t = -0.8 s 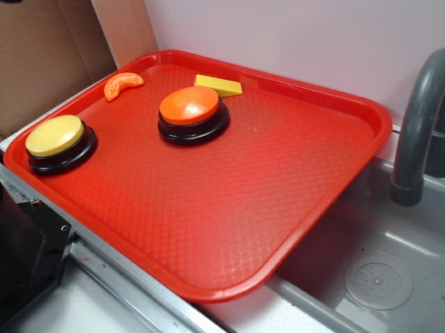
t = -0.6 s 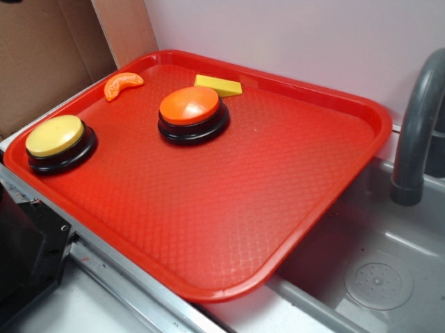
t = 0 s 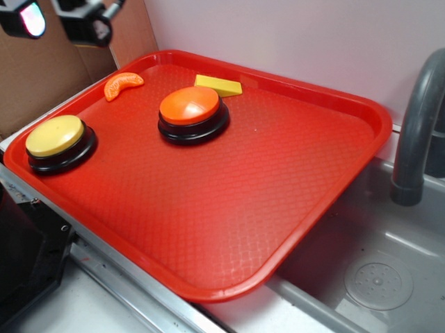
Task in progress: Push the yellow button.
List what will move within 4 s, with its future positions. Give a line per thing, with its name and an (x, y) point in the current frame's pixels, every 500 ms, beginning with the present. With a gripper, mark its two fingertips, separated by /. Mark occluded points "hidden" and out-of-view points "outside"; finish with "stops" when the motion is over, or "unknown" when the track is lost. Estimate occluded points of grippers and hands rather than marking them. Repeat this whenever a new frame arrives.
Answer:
robot's right gripper: (44, 40)/(97, 47) (28, 81)/(77, 82) (18, 102)/(62, 107) (49, 121)/(90, 126) (35, 103)/(79, 107) (27, 80)/(71, 86) (19, 71)/(65, 77) (13, 64)/(58, 71) (4, 56)/(50, 64)

